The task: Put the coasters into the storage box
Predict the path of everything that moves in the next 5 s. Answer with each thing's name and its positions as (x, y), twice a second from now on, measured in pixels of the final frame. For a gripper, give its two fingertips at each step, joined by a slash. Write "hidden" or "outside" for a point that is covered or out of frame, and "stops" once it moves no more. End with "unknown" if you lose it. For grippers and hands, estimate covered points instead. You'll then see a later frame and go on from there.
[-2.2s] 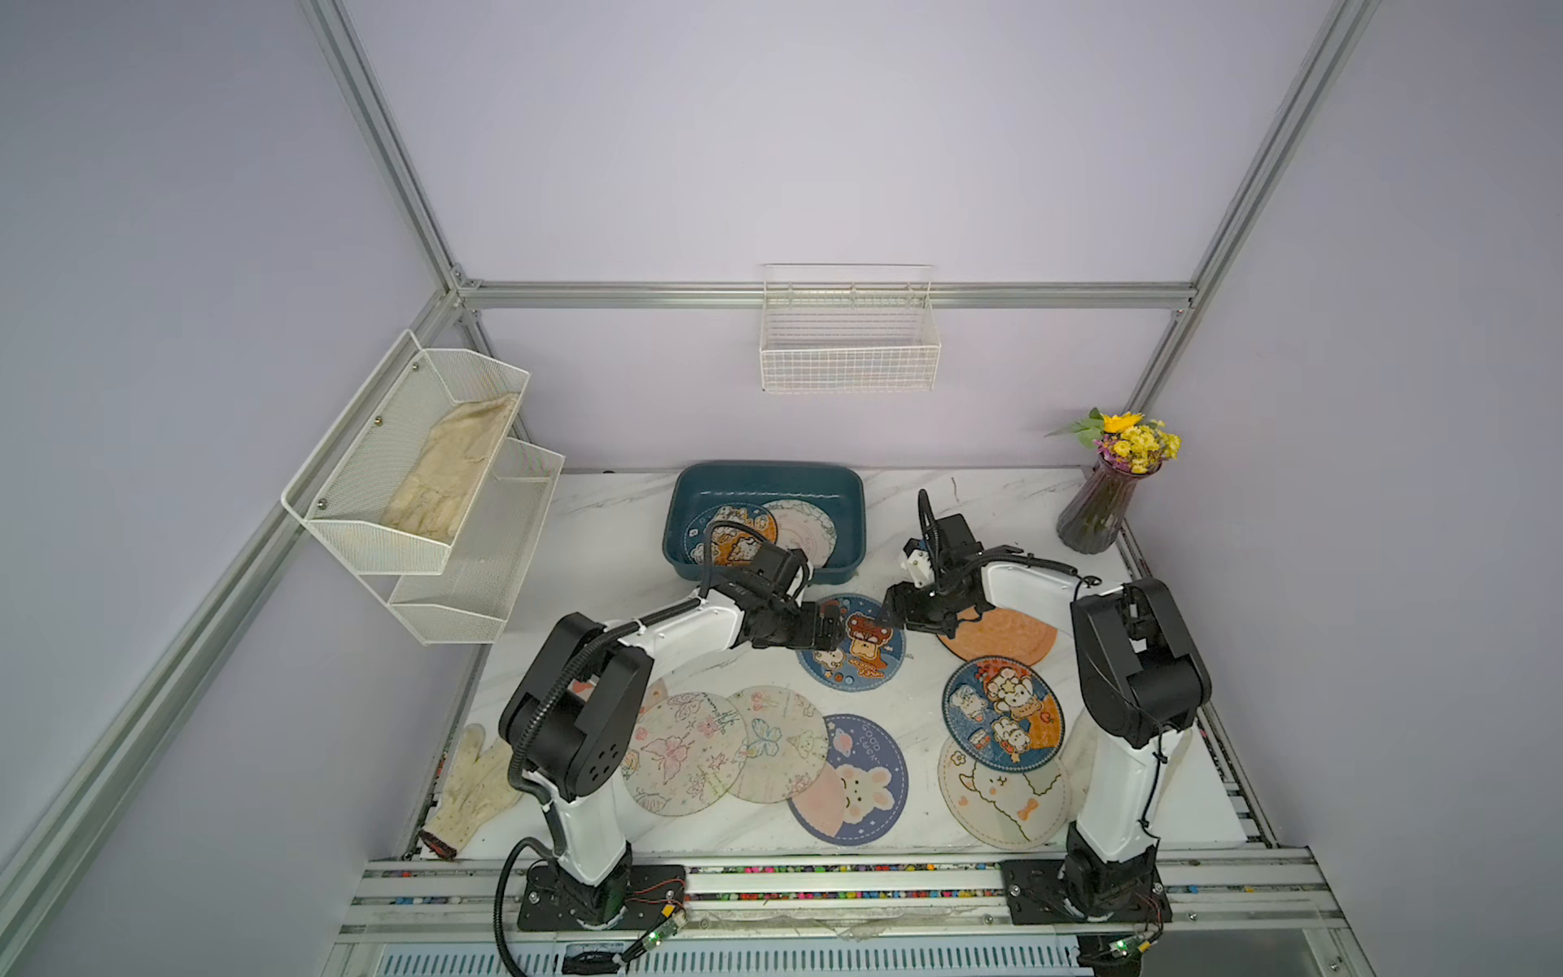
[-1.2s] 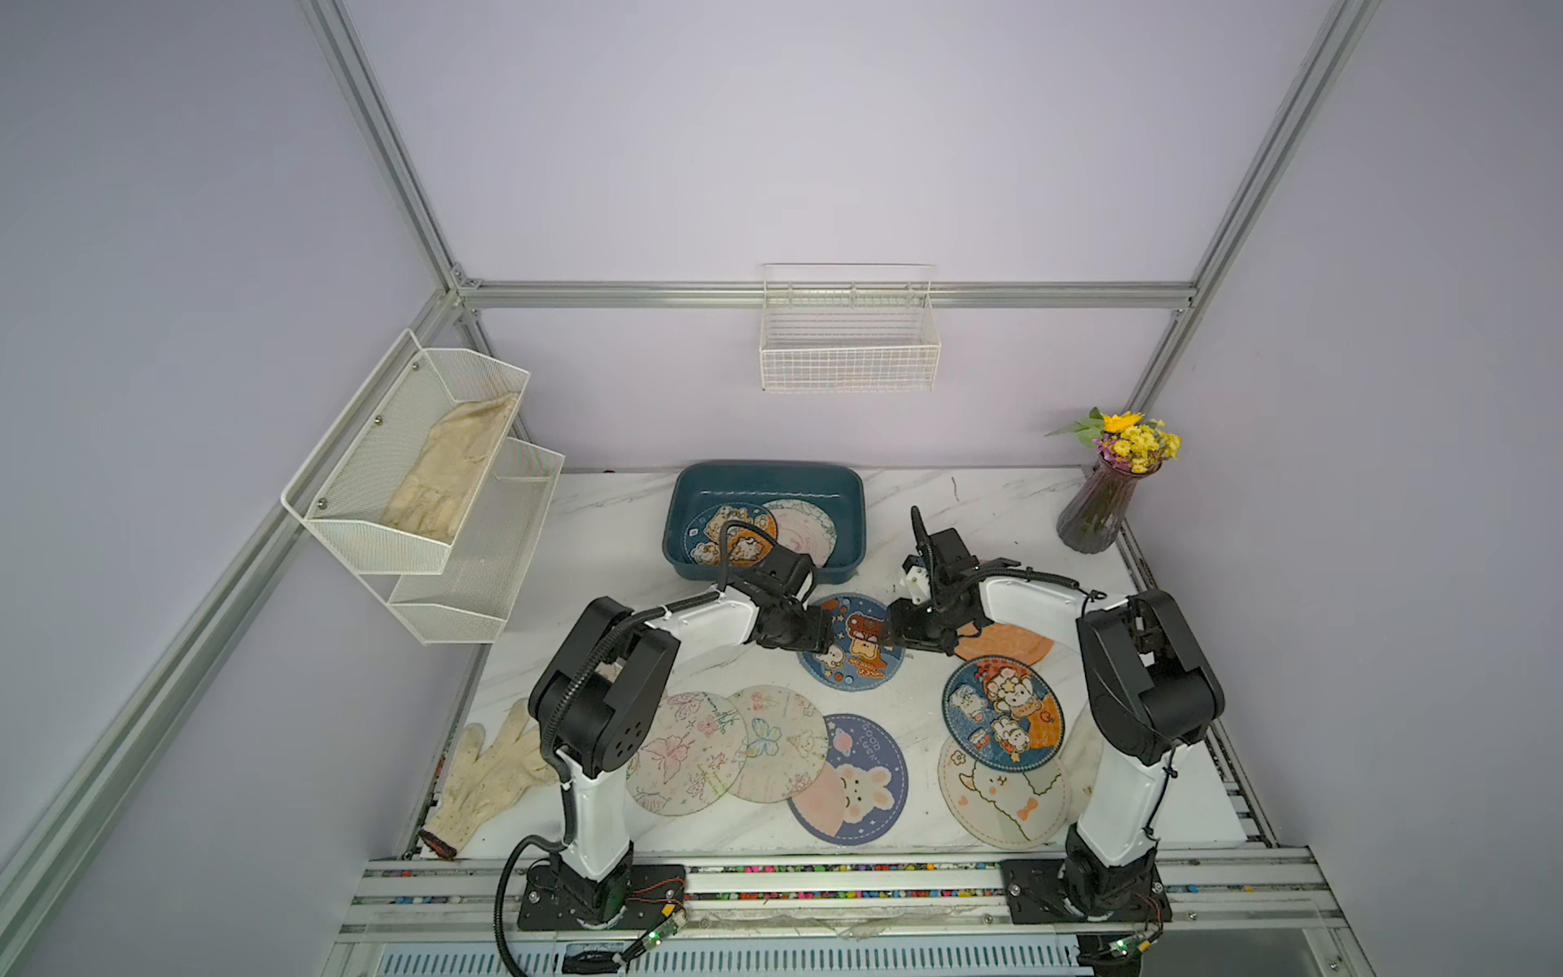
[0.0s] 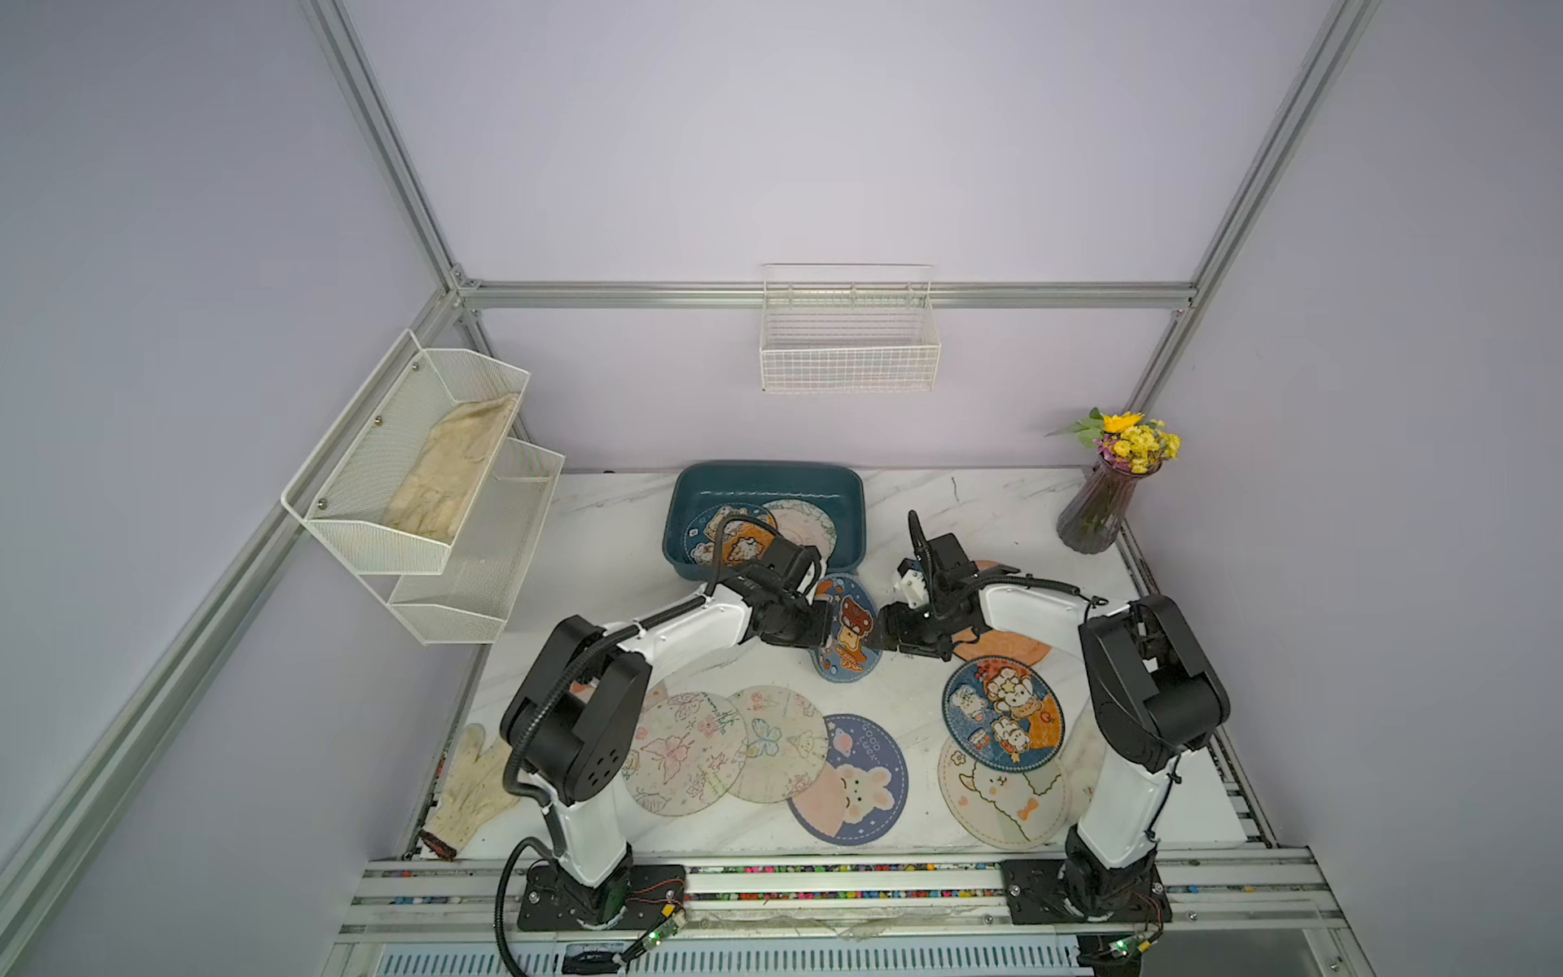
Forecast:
blue bear coaster: (845, 628) (837, 568) (833, 507) (803, 518) (786, 525) (769, 532) stops
robot's left gripper: (826, 634)/(827, 634) (831, 587)/(833, 587) (830, 511)/(831, 511) (783, 519)/(785, 519) (734, 517)/(769, 519) (733, 513)/(783, 515) (770, 546)/(823, 549) (788, 565)/(840, 568) stops
robot's right gripper: (869, 644)/(899, 649) (875, 643)/(906, 651) (876, 634)/(908, 642) (878, 632)/(910, 641) (878, 636)/(910, 646) (897, 637)/(931, 651) (994, 645)/(1044, 680) (1027, 691)/(1074, 734) (1024, 707)/(1062, 744) stops

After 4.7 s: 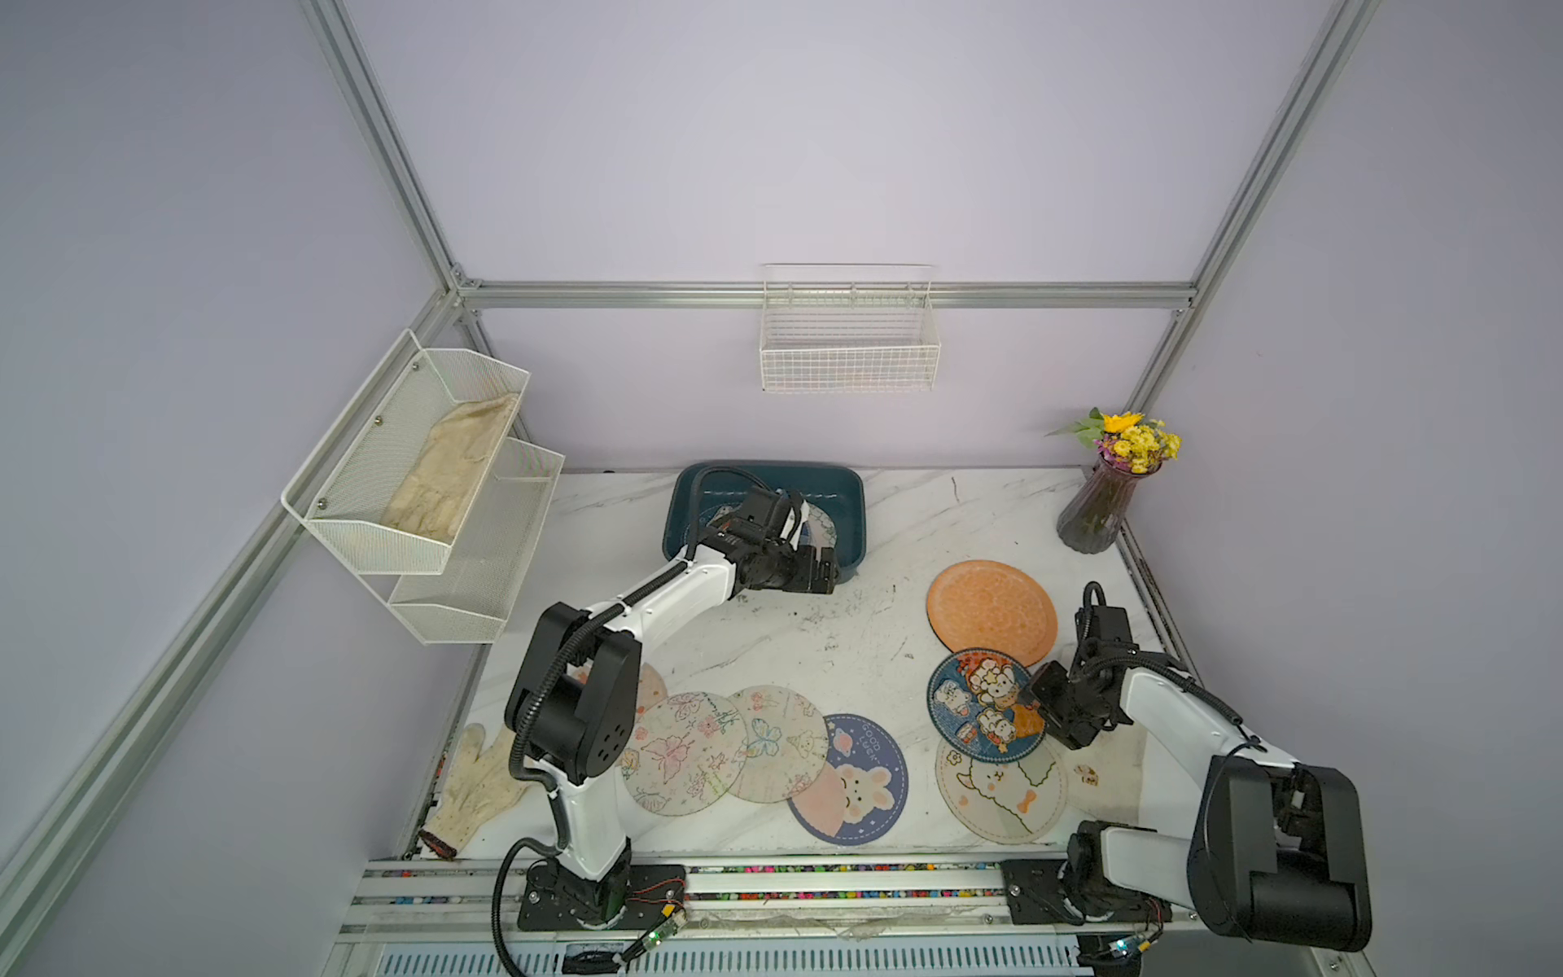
blue cartoon animals coaster: (987, 703) (984, 703) (984, 703) (984, 703) (977, 701) (973, 699) (929, 648) (876, 584) (823, 520) (764, 518) (786, 528)
robot's left gripper: (788, 573)/(840, 574) (789, 572)/(840, 574) (785, 575)/(837, 577) (787, 575)/(839, 577) (787, 577)/(839, 579) (783, 582)/(835, 584) (775, 603)/(827, 603) (754, 616)/(806, 612) (723, 624)/(775, 614) (715, 626)/(767, 616) (708, 627)/(761, 616)
robot's right gripper: (1018, 701)/(1046, 729) (1022, 713)/(1058, 747) (1025, 707)/(1061, 741) (1019, 702)/(1052, 730) (1006, 703)/(1032, 722) (1006, 704)/(1009, 707) (980, 667)/(983, 669) (913, 588)/(915, 589) (828, 508)/(830, 509) (766, 505)/(768, 506) (806, 530)/(808, 531)

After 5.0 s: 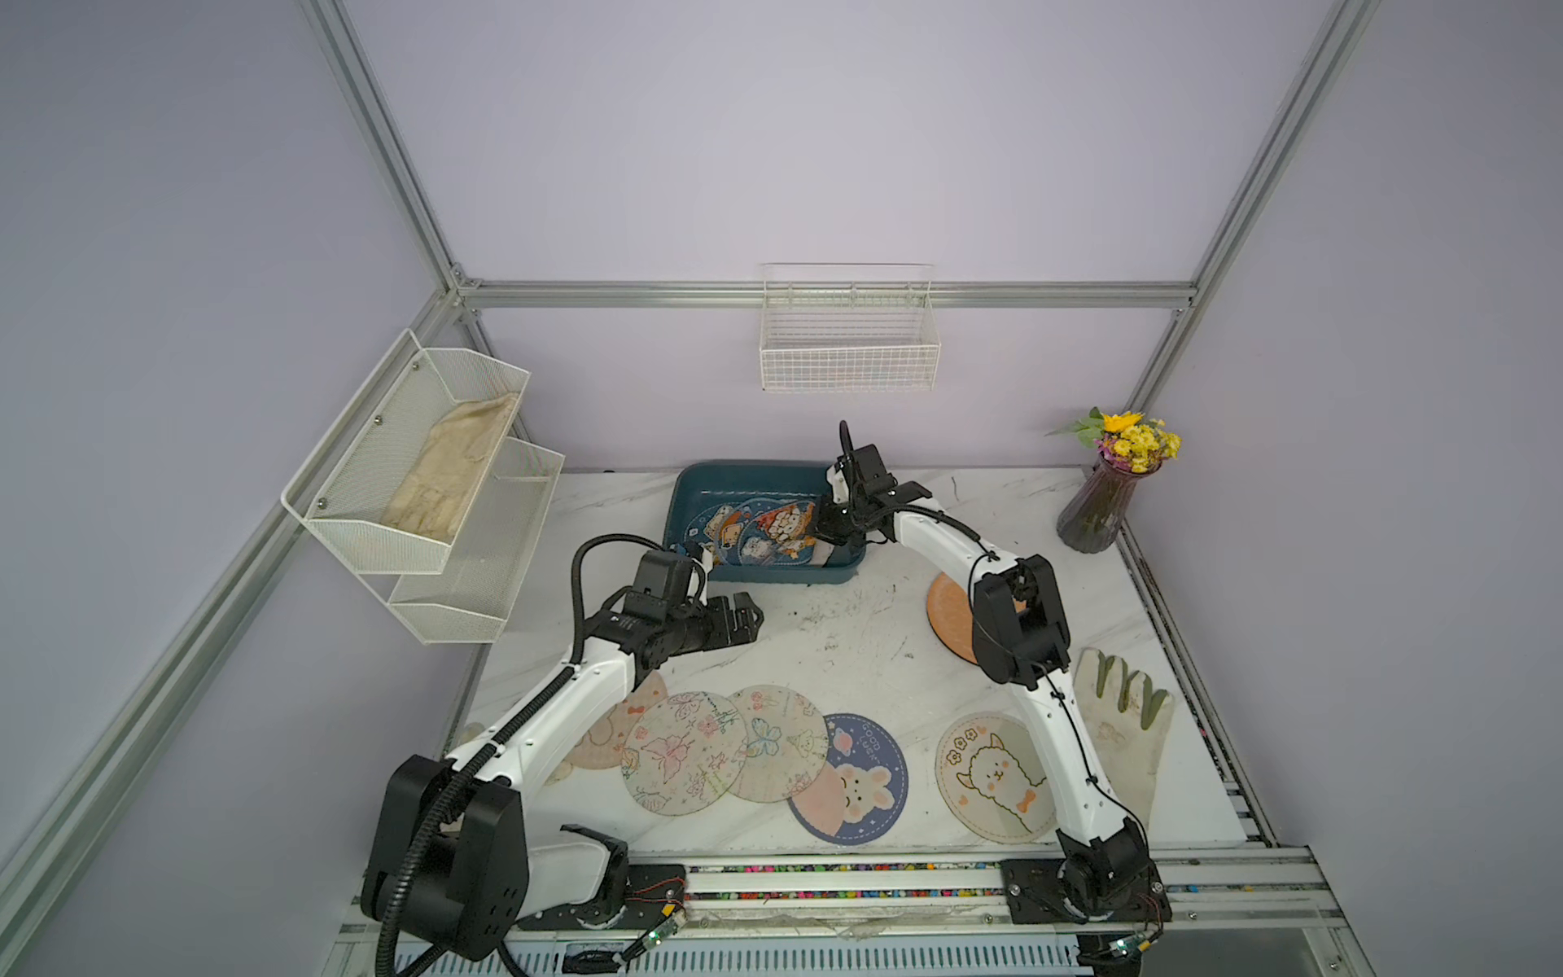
robot's right gripper: (806, 530)/(808, 531) (814, 509)/(833, 516) (824, 510)/(856, 518) (876, 582)/(917, 594) (956, 688)/(1011, 723) (980, 728)/(1036, 769) (959, 731)/(1016, 766) (906, 701)/(959, 731) (981, 741)/(1038, 787) (1007, 752)/(1057, 807) (1008, 748)/(1054, 804)

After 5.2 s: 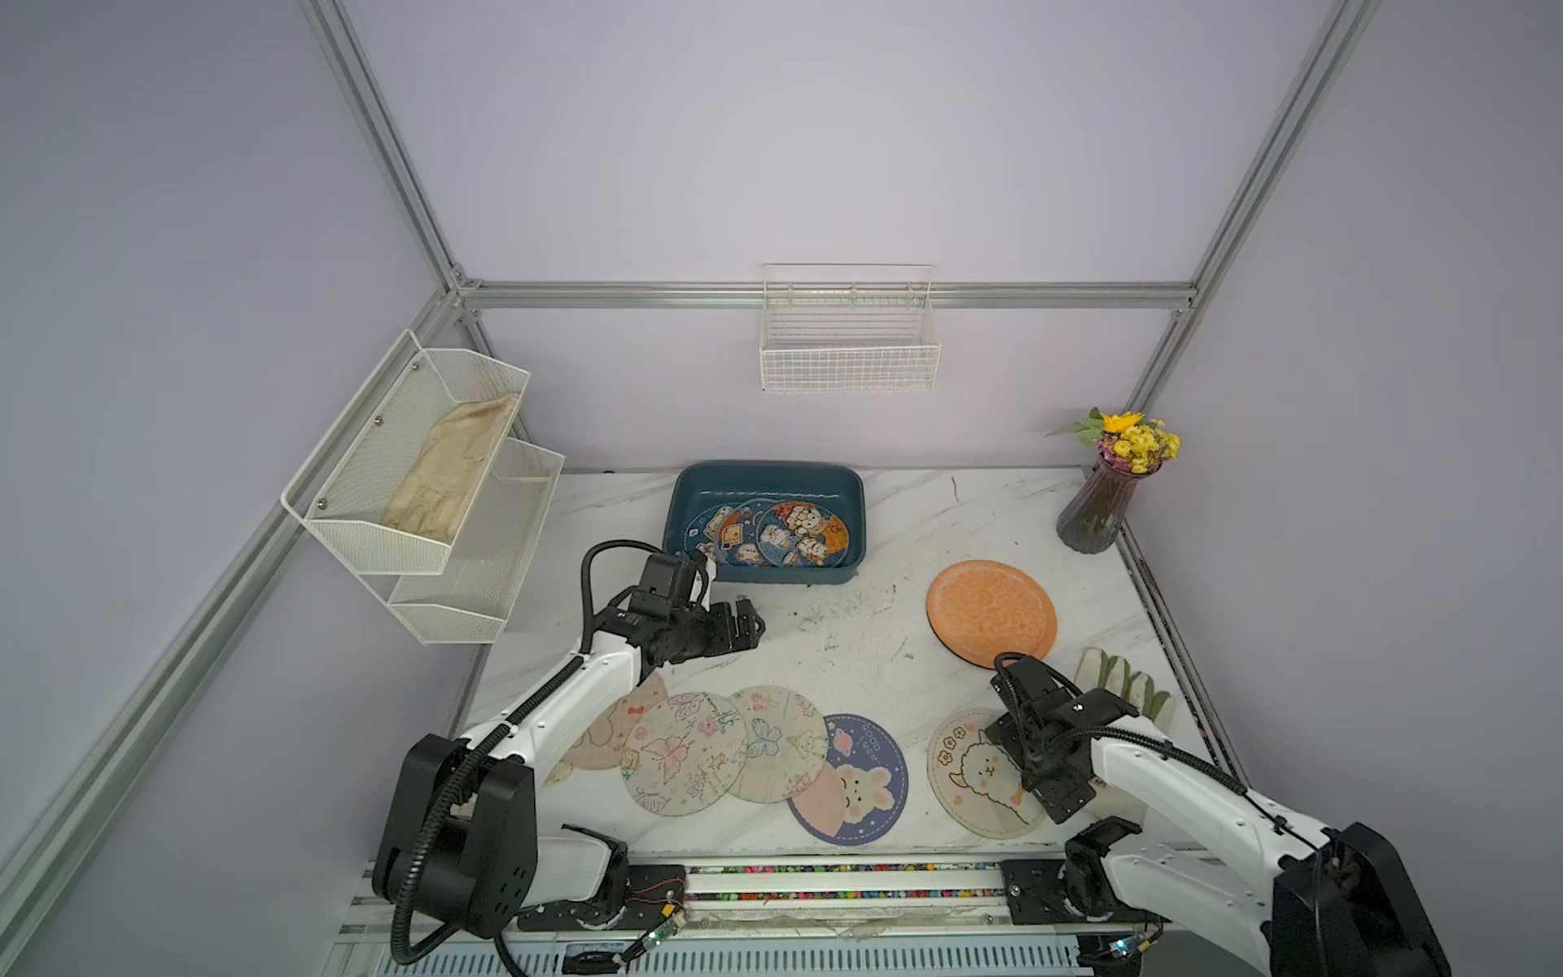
cream alpaca coaster: (989, 774) (971, 756) (962, 746) (958, 741) (955, 740) (949, 728) (945, 701) (877, 627) (808, 553) (768, 514) (772, 528)
robot's right gripper: (1005, 744)/(1050, 801) (979, 714)/(1021, 769) (965, 685)/(1013, 731) (987, 727)/(1030, 766) (979, 734)/(1010, 764) (981, 739)/(985, 743) (970, 690)/(973, 693) (893, 587)/(895, 589) (809, 498)/(812, 499) (768, 504)/(770, 506) (785, 516)/(796, 522)

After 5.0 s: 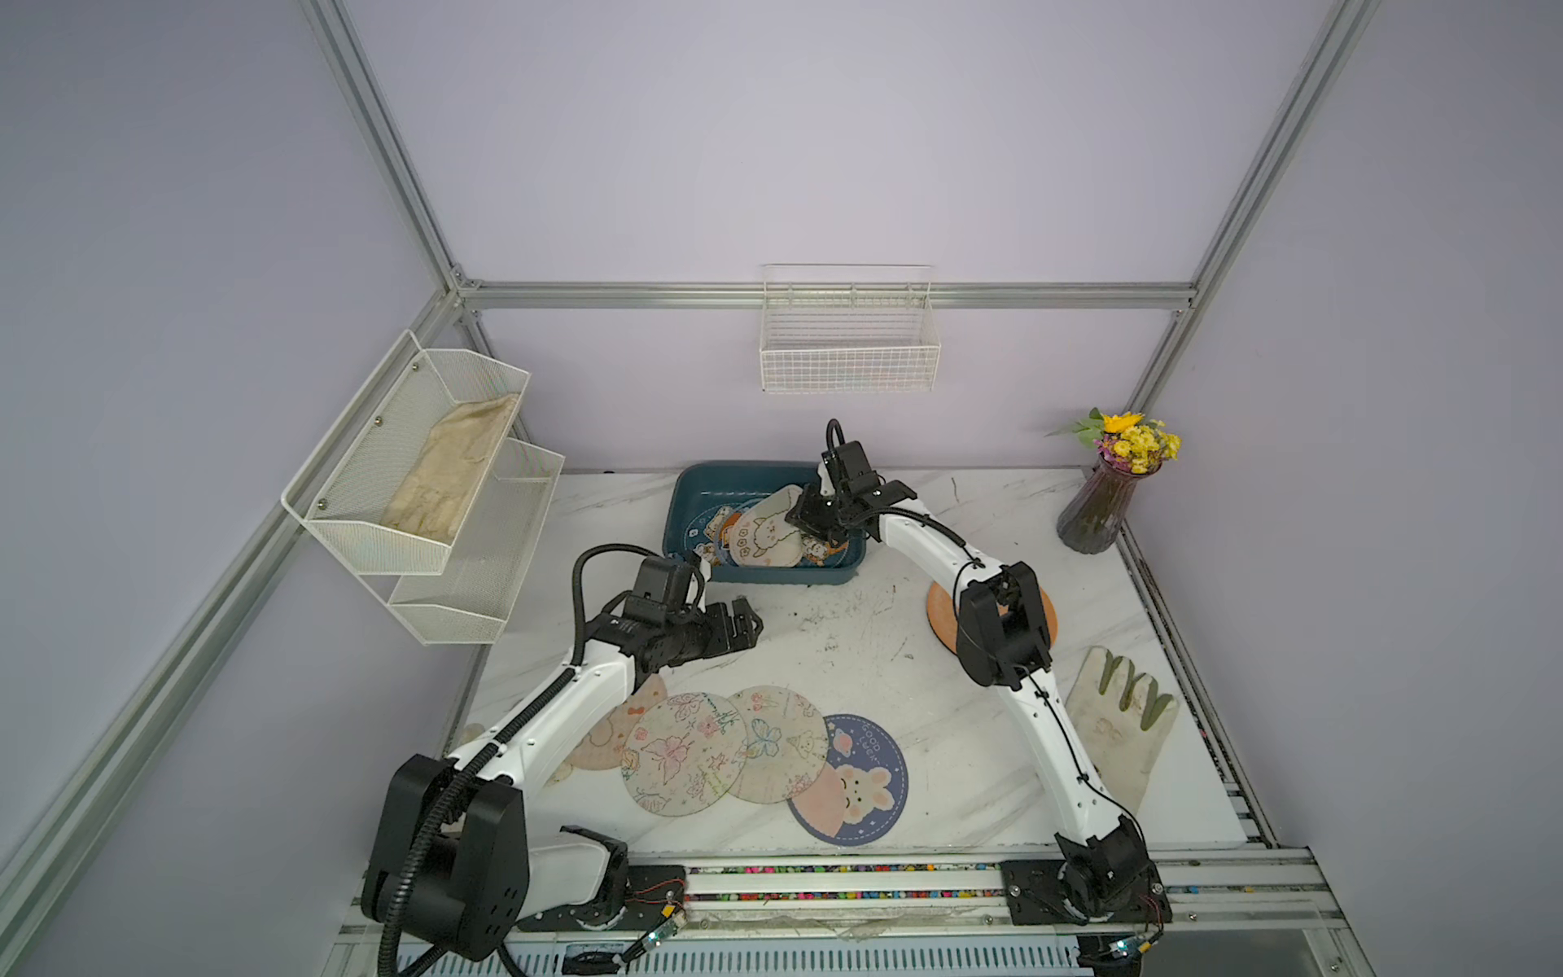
orange round coaster: (992, 613) (992, 613) (992, 613) (992, 613) (992, 613) (990, 614) (964, 627) (923, 652) (921, 655) (912, 653) (894, 651)
robot's left gripper: (708, 638)/(761, 624) (708, 638)/(761, 624) (709, 638)/(761, 624) (710, 641)/(762, 626) (722, 641)/(772, 627) (746, 646)/(794, 634) (760, 658)/(809, 649) (776, 672)/(826, 666) (780, 675)/(829, 670) (788, 672)/(837, 668) (812, 660)/(862, 658)
robot's right gripper: (785, 516)/(796, 522) (802, 503)/(835, 516) (894, 520)/(932, 538) (1008, 558)/(1051, 586) (1013, 569)/(1058, 597) (1006, 564)/(1050, 590) (966, 571)/(1009, 593) (910, 581)/(953, 602) (957, 622)/(1005, 649) (943, 633)/(989, 659) (904, 614)/(948, 635)

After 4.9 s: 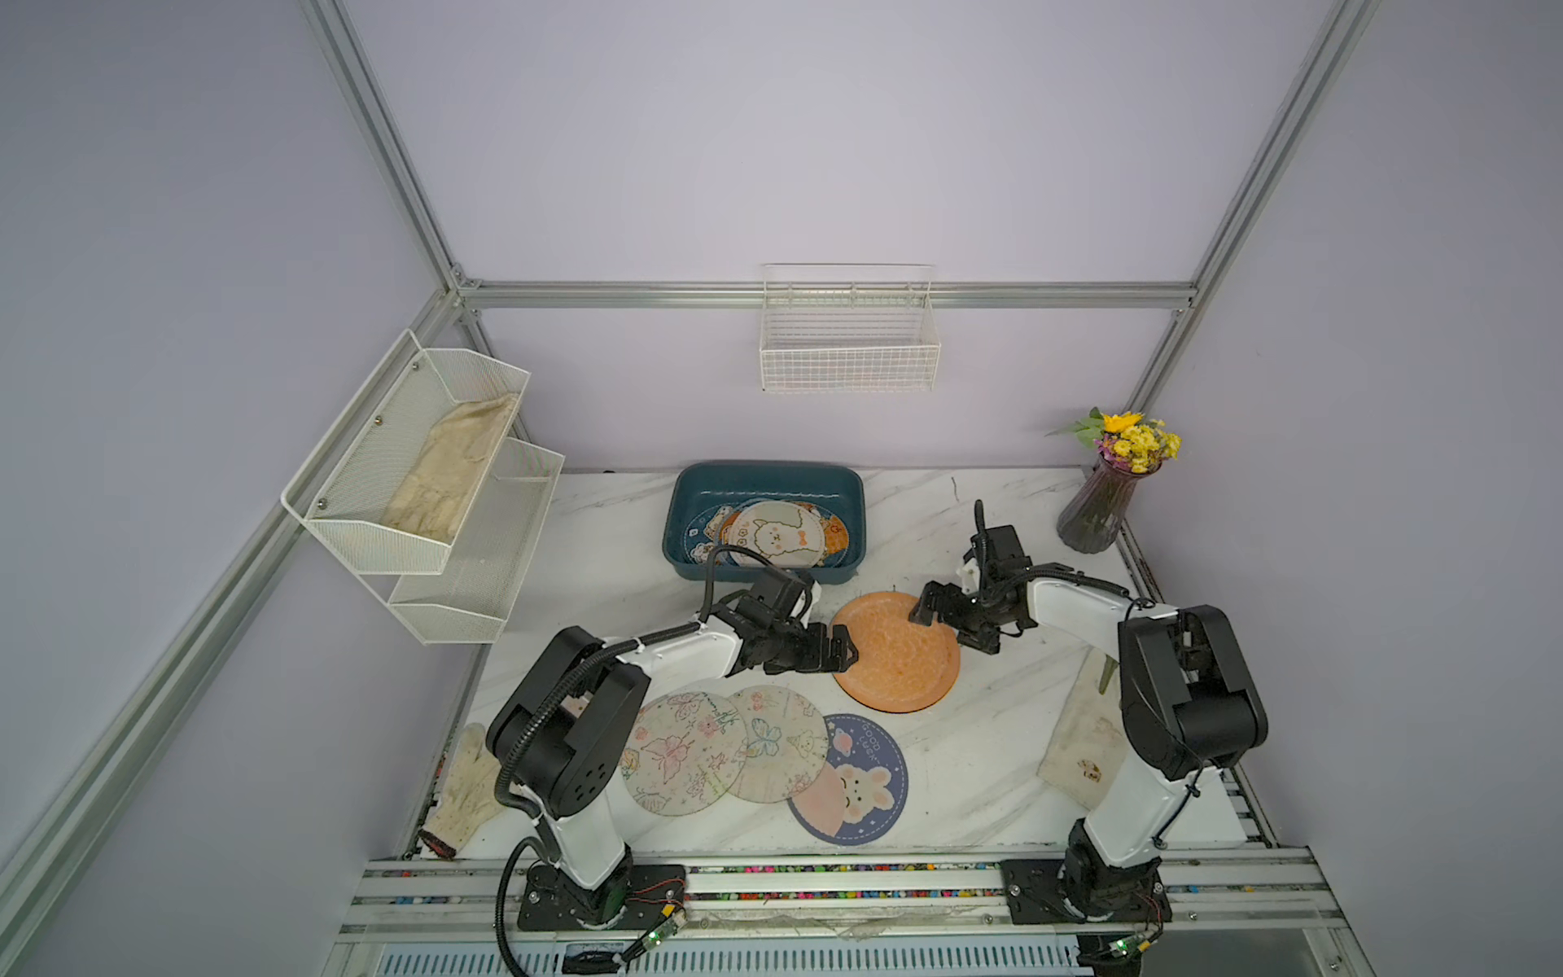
orange round coaster: (896, 652) (887, 650) (887, 650) (889, 650) (887, 642) (883, 642) (874, 624) (864, 600) (829, 556) (796, 518) (777, 520)
robot's left gripper: (808, 659)/(857, 657) (815, 654)/(862, 652) (822, 648)/(868, 647) (826, 647)/(871, 646) (827, 646)/(871, 645) (830, 645)/(873, 644) (852, 651)/(861, 651) (856, 618)/(861, 618) (804, 546)/(808, 545) (777, 524)/(781, 522) (753, 530)/(762, 527)

